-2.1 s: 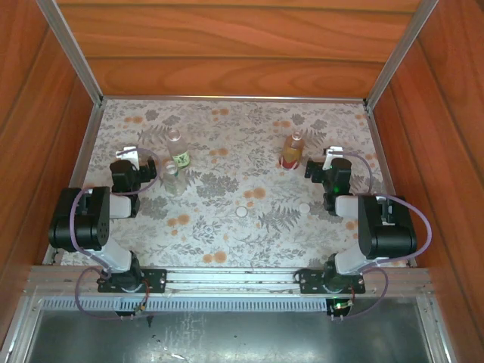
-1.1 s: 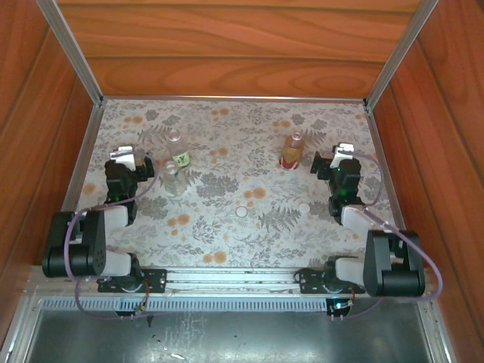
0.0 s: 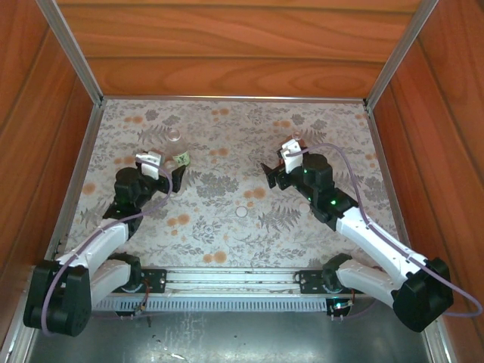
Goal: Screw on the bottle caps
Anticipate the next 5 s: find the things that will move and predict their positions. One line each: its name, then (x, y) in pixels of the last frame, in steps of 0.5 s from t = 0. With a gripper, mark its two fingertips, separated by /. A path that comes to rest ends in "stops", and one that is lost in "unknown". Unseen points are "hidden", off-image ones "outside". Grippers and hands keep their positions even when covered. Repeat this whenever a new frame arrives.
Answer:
clear plastic bottle: (174, 179) (174, 179) (175, 178) (188, 172) (224, 165) (227, 172) (229, 177) stops
robot's left gripper: (160, 156)/(184, 166) (168, 157)/(182, 163) (171, 159)/(181, 163) (198, 161)/(206, 168) (234, 159)/(239, 167) (228, 156)/(241, 175) (223, 166)/(237, 184) (228, 168)/(237, 181) (233, 171)/(240, 185) (230, 169)/(238, 182) (229, 169)/(237, 182)
robot's right gripper: (262, 164)/(288, 149) (261, 165)/(286, 150) (261, 164)/(287, 149) (265, 159)/(291, 147) (266, 158)/(293, 147) (266, 158)/(293, 147) (265, 159)/(291, 148) (263, 161)/(290, 150) (248, 191)/(271, 179) (236, 219)/(254, 204) (241, 210)/(254, 202)

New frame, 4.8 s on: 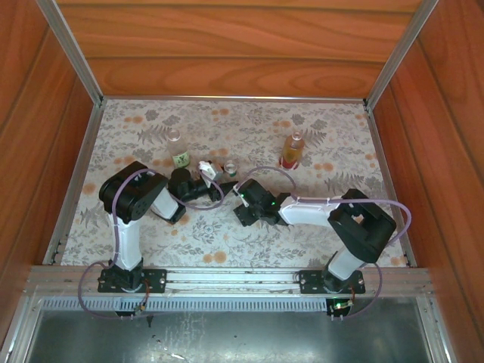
clear plastic bottle: (231, 178) (230, 178) (233, 181) (245, 188) stops
robot's left gripper: (230, 169)/(237, 182) (230, 170)/(237, 183) (234, 174)/(240, 188) (244, 179)/(249, 195) (244, 181)/(248, 195) (245, 182)/(248, 195) (244, 181)/(249, 198) (245, 183)/(248, 197) stops
robot's right gripper: (238, 213)/(252, 202) (244, 209)/(254, 203) (262, 203)/(273, 200) (278, 202)/(293, 201) (278, 202)/(293, 202) (277, 200)/(291, 199) (278, 199)/(290, 199) (278, 199)/(289, 199) (273, 188)/(284, 187) (258, 172)/(269, 170) (246, 173)/(257, 169)

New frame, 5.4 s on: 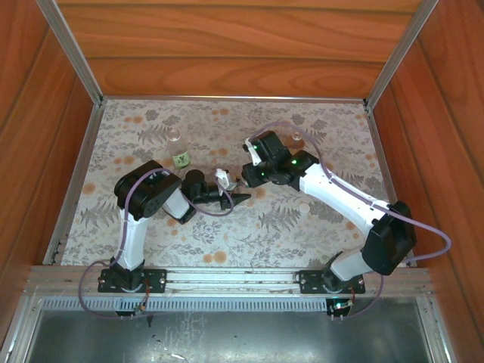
clear plastic bottle: (247, 188) (247, 188) (247, 188) (247, 188) (247, 188) (247, 188) (247, 187) (246, 187) (243, 190) (241, 194) (239, 197)
robot's right gripper: (243, 176)/(254, 172) (241, 178)/(252, 173) (239, 180)/(257, 171) (249, 172)/(259, 169) (249, 172)/(255, 170) (251, 177)/(253, 176) (251, 178)/(256, 177) (249, 174)/(252, 173) (253, 185)/(263, 181) (257, 207)/(261, 184) (254, 202)/(255, 184)

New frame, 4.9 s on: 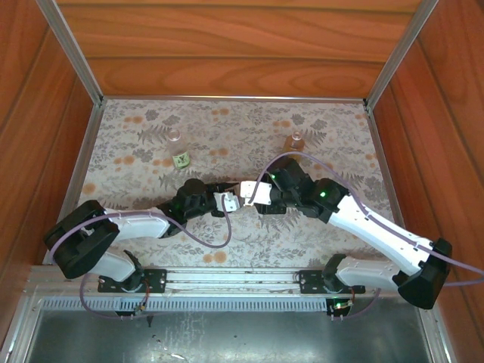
clear plastic bottle: (239, 197) (238, 197) (237, 197) (239, 196) (239, 197) (238, 198) (237, 198) (238, 198) (239, 198) (241, 191) (243, 187)
robot's right gripper: (255, 203)/(256, 183) (252, 202)/(253, 186) (252, 202)/(253, 189) (247, 198)/(253, 189) (245, 202)/(258, 189) (248, 208)/(250, 188) (249, 205)/(251, 188) (250, 202)/(252, 190) (248, 200)/(254, 189) (248, 198)/(262, 179) (238, 185)/(246, 171)

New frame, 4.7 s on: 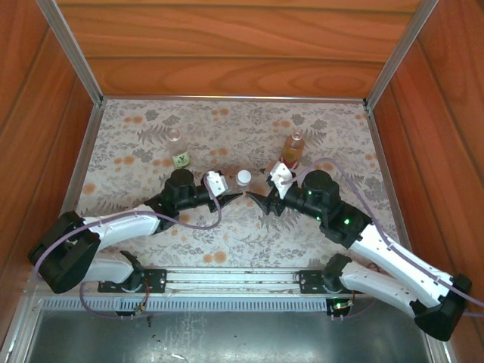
clear plastic bottle: (242, 187) (244, 187) (245, 163) (242, 145) (239, 139) stops
bottle with gold and red label: (292, 151) (292, 151) (292, 151) (292, 151) (292, 151) (292, 151) (290, 154) (285, 160) (245, 168) (235, 170) (233, 171)
white bottle cap: (244, 176) (245, 175) (247, 147) (243, 129) (240, 124) stops
robot's left gripper: (237, 180)/(242, 193) (241, 180)/(245, 194) (222, 173)/(237, 197) (208, 179)/(226, 198) (206, 178)/(225, 197) (211, 176)/(229, 196) (215, 175)/(232, 195) (213, 176)/(231, 195) (212, 174)/(230, 192) (224, 162)/(240, 178) (227, 160)/(241, 173)
robot's right gripper: (247, 193)/(260, 173) (238, 183)/(244, 173) (243, 159)/(251, 152) (235, 125)/(243, 121) (231, 128)/(246, 121) (260, 125)/(283, 119) (285, 134)/(300, 133) (281, 137)/(288, 136) (237, 151)/(243, 147) (223, 158)/(228, 153) (223, 156)/(229, 152)

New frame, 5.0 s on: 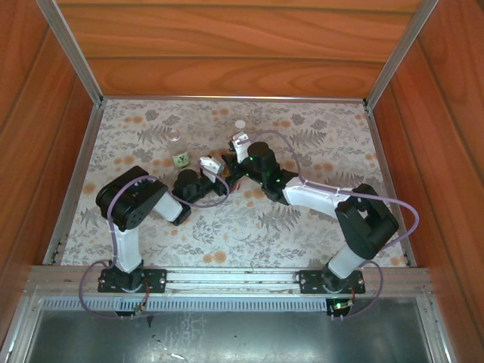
bottle with gold and red label: (233, 171) (232, 171) (221, 169) (213, 167) (214, 169) (216, 170) (223, 173) (231, 176) (238, 178) stops
robot's left gripper: (227, 160)/(241, 173) (229, 161)/(240, 171) (214, 158)/(225, 167) (211, 158)/(222, 166) (210, 158)/(221, 166) (214, 160)/(224, 169) (235, 164)/(241, 176) (240, 169)/(245, 183) stops
robot's right gripper: (223, 156)/(229, 152) (222, 155)/(232, 150) (228, 179)/(241, 164) (219, 240)/(220, 223) (206, 237)/(206, 228) (225, 221)/(228, 215) (270, 195)/(277, 194) (273, 193)/(288, 192) (275, 195)/(285, 195) (276, 198)/(283, 197) (274, 189)/(281, 189)

